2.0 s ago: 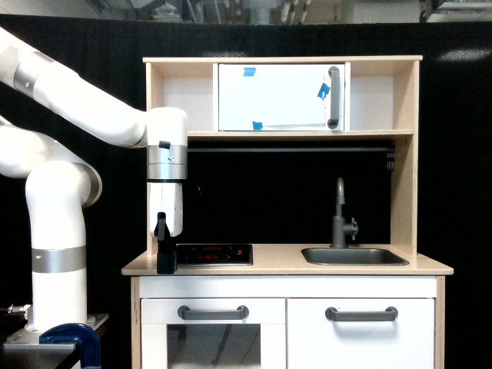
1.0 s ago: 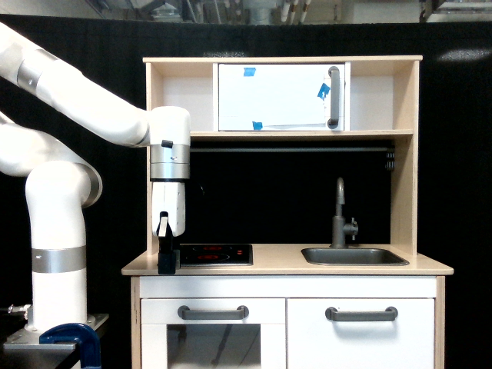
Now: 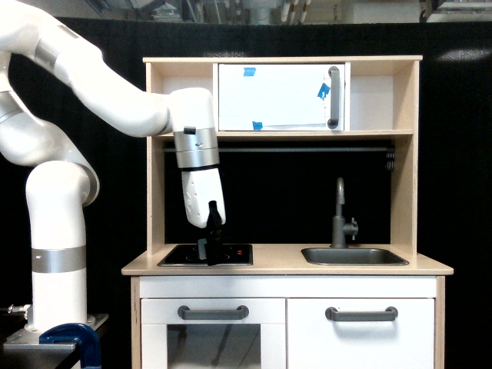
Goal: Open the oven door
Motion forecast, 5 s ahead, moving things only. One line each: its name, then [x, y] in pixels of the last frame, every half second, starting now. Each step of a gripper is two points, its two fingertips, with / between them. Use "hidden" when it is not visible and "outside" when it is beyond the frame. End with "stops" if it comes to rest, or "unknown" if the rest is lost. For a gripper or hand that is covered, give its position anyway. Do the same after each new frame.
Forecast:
gripper: [208, 250]/[223, 260] [250, 233]/[279, 241] [285, 219]/[325, 226] [307, 208]/[350, 213] [315, 196]/[357, 200] [315, 187]/[357, 190] [314, 182]/[355, 186] [317, 169]/[358, 174] [318, 135]/[357, 140] [315, 115]/[352, 119] [316, 107]/[351, 110]

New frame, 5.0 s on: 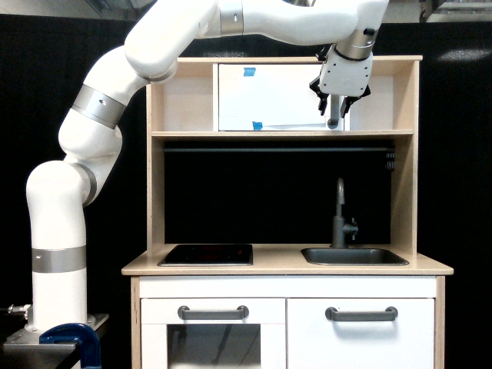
white oven door with gray handle and blue tape: [281, 97] [281, 97] [281, 97] [281, 97] [281, 97] [280, 97] [279, 95] [278, 93] [276, 91] stops
gripper: [316, 107]/[351, 110] [317, 102]/[351, 106] [316, 99]/[350, 103] [316, 98]/[350, 102] [329, 102]/[335, 103] [331, 103]/[331, 103] [326, 100]/[326, 100] [321, 97]/[321, 97] [315, 93]/[315, 93] [308, 90]/[308, 90] [304, 89]/[304, 89]

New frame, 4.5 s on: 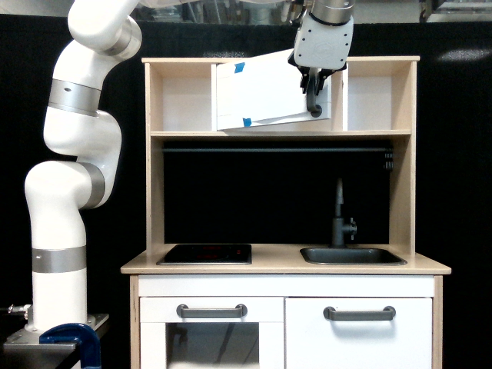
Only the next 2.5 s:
gripper: [308, 90]/[308, 90] [304, 89]/[304, 89] [288, 81]/[320, 85] [284, 79]/[324, 84] [282, 78]/[323, 82] [275, 80]/[317, 84]

